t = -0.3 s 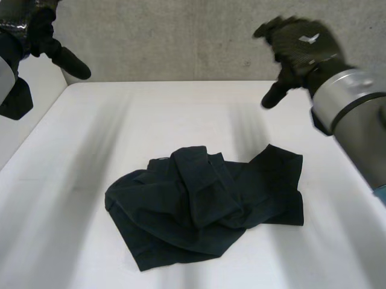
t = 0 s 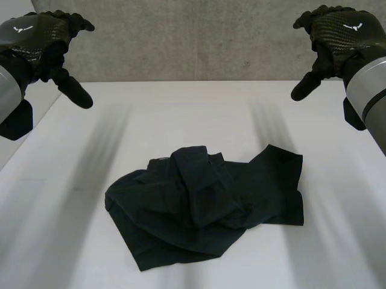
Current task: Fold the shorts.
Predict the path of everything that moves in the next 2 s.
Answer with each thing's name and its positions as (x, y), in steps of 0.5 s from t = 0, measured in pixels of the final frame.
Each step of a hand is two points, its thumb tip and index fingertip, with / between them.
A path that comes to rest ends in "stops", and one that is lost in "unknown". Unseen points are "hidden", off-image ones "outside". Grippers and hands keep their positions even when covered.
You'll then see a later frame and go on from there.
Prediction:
dark green shorts: (199, 205) (199, 205) (175, 185) (145, 155) (154, 152)
left gloved robot hand: (88, 104)/(92, 28) (95, 177)/(113, 115) (79, 165)/(96, 127) (124, 95)/(131, 80) (238, 114)/(251, 100)
right gloved robot hand: (295, 97)/(295, 26) (286, 151)/(275, 91) (282, 185)/(264, 131) (287, 185)/(271, 131) (294, 182)/(280, 127)

